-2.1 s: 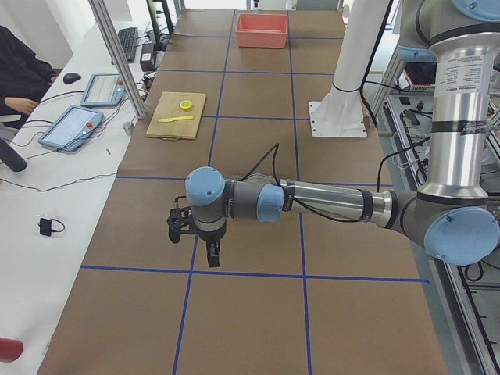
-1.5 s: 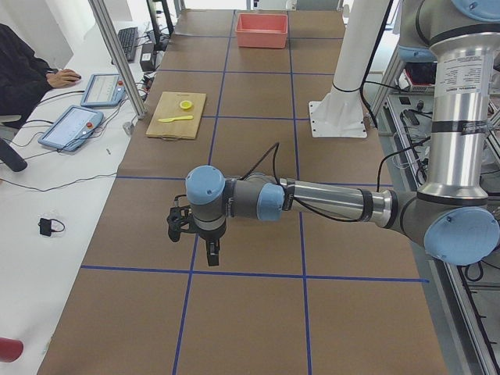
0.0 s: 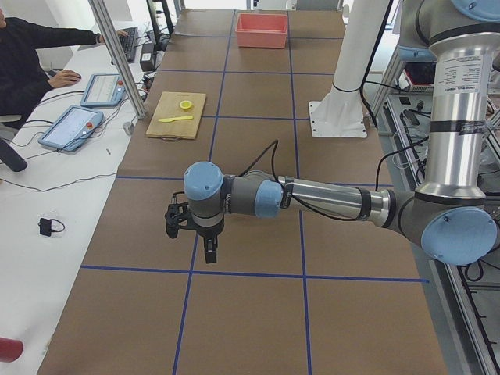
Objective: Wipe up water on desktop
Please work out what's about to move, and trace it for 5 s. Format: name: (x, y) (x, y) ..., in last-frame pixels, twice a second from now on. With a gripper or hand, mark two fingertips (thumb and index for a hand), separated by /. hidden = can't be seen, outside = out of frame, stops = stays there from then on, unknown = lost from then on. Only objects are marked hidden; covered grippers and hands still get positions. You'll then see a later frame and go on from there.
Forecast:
human hand on the left: (73, 82)/(81, 77) (73, 82)/(81, 77) (73, 82)/(81, 77) (69, 81)/(77, 77) (53, 73)/(58, 77) outside outside outside outside outside outside
human hand on the right: (119, 38)/(128, 34) (118, 38)/(127, 34) (118, 38)/(126, 33) (107, 43)/(114, 39) (49, 69)/(56, 72) outside outside outside outside outside outside
robot's left gripper: (212, 258)/(213, 230) (211, 252)/(212, 225) (207, 249)/(209, 221) (205, 234)/(204, 207) (209, 205)/(204, 180) (221, 191)/(217, 169) (228, 189)/(225, 168) (230, 189)/(228, 172) (230, 185)/(229, 180) (230, 183)/(230, 182) (229, 175)/(229, 174)

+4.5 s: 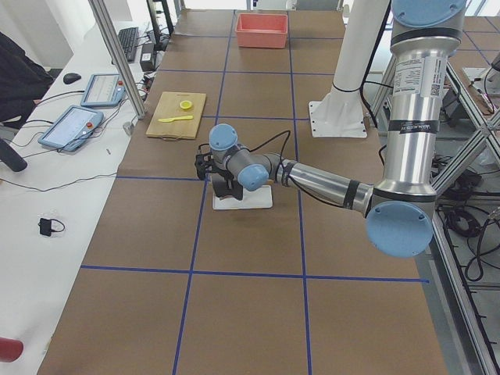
dark grey cloth: (227, 186) (224, 178) (219, 166) (212, 149) (215, 129) (219, 111) (223, 99) (227, 90) (232, 82) (242, 75) (248, 73)
robot's left gripper: (230, 183)/(230, 182) (228, 175)/(228, 174) (223, 160)/(223, 159) (213, 133)/(213, 133) (214, 111)/(213, 111) (221, 99)/(220, 98) (223, 87)/(222, 87) (227, 77)/(227, 76) (231, 70)/(231, 69) (242, 62)/(242, 61) (250, 61)/(249, 61)
robot's right gripper: (255, 7)/(256, 2) (254, 7)/(256, 2) (253, 7)/(254, 2) (250, 7)/(250, 2) (245, 7)/(244, 2) (243, 14)/(240, 10) (246, 25)/(237, 22) (247, 42)/(235, 37) (254, 57)/(241, 51) (258, 64)/(245, 58) (260, 66)/(247, 59)

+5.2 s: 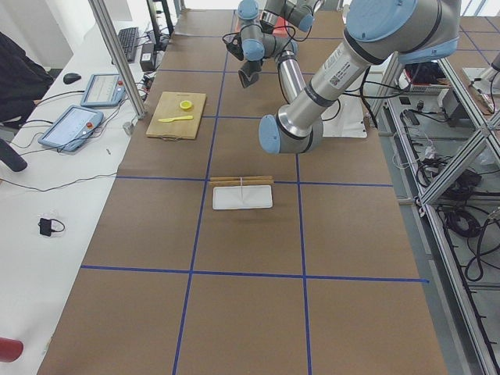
dark grey cloth: (249, 73) (249, 73) (249, 73) (249, 72) (249, 71) hidden hidden hidden hidden (255, 57) (264, 64)
robot's left gripper: (250, 61)/(250, 60) (250, 61)/(250, 61) (250, 61)/(250, 61) (250, 61)/(249, 61) (250, 69)/(238, 58) (234, 76)/(220, 64) (227, 89)/(216, 75) (224, 119)/(220, 103) (222, 131)/(218, 115) (216, 140)/(211, 124) (207, 148)/(204, 132)
robot's right gripper: (260, 66)/(247, 60) (256, 67)/(251, 64) (254, 66)/(253, 65) (254, 65)/(253, 65) (254, 64)/(253, 64) (245, 52)/(245, 52) (236, 36)/(235, 36) (239, 37)/(239, 36) (246, 46)/(246, 46) (252, 57)/(251, 56) (264, 70)/(263, 70)

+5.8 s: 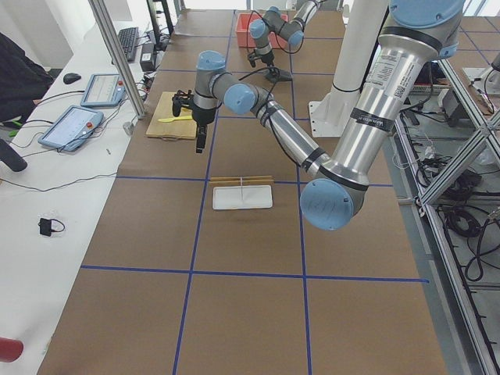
dark grey cloth: (278, 75) (264, 71) (250, 67) (246, 67) (256, 69) (265, 68) (275, 67) (264, 62) (250, 50) (237, 34) (228, 20)
robot's left gripper: (199, 152)/(200, 136) (198, 161)/(199, 144) (195, 164)/(196, 148) (192, 202)/(198, 184) (196, 217)/(202, 199) (197, 225)/(205, 206) (203, 240)/(213, 221) (204, 241)/(214, 222) stops
robot's right gripper: (275, 77)/(275, 76) (259, 68)/(258, 68) (244, 64)/(243, 63) (241, 67)/(241, 67) (258, 72)/(257, 71) (278, 71)/(278, 70) (276, 68)/(276, 68) (260, 63)/(260, 62) (243, 59)/(243, 59) (226, 41)/(226, 40) (229, 11)/(229, 11)

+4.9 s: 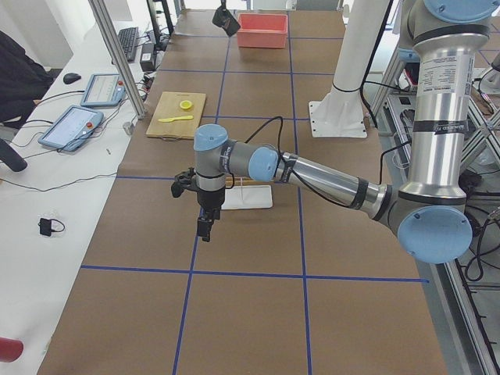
dark grey cloth: (226, 21) (242, 15) (258, 9) (262, 22) (263, 28) (263, 33) stops
robot's left gripper: (206, 240)/(216, 220) (209, 241)/(219, 221) (209, 241)/(219, 221) (209, 241)/(219, 221) (210, 240)/(219, 219) (212, 242)/(221, 220) (219, 258)/(228, 234) (232, 275)/(236, 247) (238, 280)/(241, 251) (238, 286)/(240, 257) (235, 286)/(236, 257)
robot's right gripper: (226, 15)/(226, 15) (247, 2)/(247, 2) (257, 4)/(257, 4) (262, 7)/(262, 6) (262, 10)/(260, 3) (251, 8)/(248, 0) (244, 9)/(243, 2) (245, 10)/(245, 4) stops

